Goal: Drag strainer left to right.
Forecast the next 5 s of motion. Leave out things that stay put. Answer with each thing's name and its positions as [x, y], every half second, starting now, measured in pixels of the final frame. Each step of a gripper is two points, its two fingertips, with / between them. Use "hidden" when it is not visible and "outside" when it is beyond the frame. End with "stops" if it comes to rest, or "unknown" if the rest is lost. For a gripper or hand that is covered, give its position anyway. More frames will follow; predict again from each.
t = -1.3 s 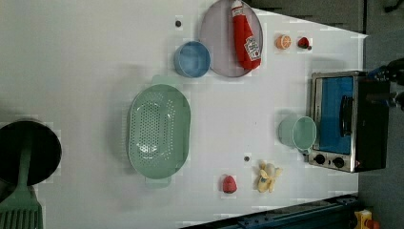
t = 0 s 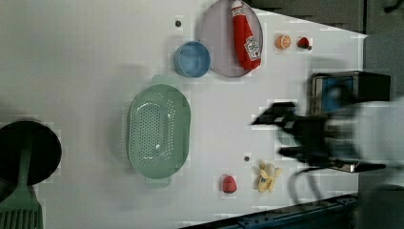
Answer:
green oval strainer: [158, 131] [158, 131] [158, 131] [162, 133] [174, 136] [188, 134] [206, 131] [228, 126] [246, 123] [261, 123] [271, 124]
black two-finger gripper: [251, 124]/[278, 151] [208, 115]/[226, 147] [173, 111]/[182, 145] [166, 119]/[173, 150] [177, 119]/[183, 148] [191, 118]/[195, 146] [209, 113]/[211, 141] [231, 107]/[232, 133] [248, 106]/[250, 132] [260, 107]/[262, 132] [272, 106]/[275, 131]

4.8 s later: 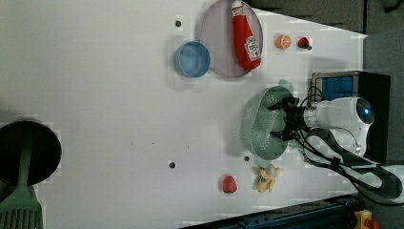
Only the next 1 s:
black two-finger gripper: [268, 108]/[270, 133] [281, 103]/[284, 128] [337, 80]/[345, 112]

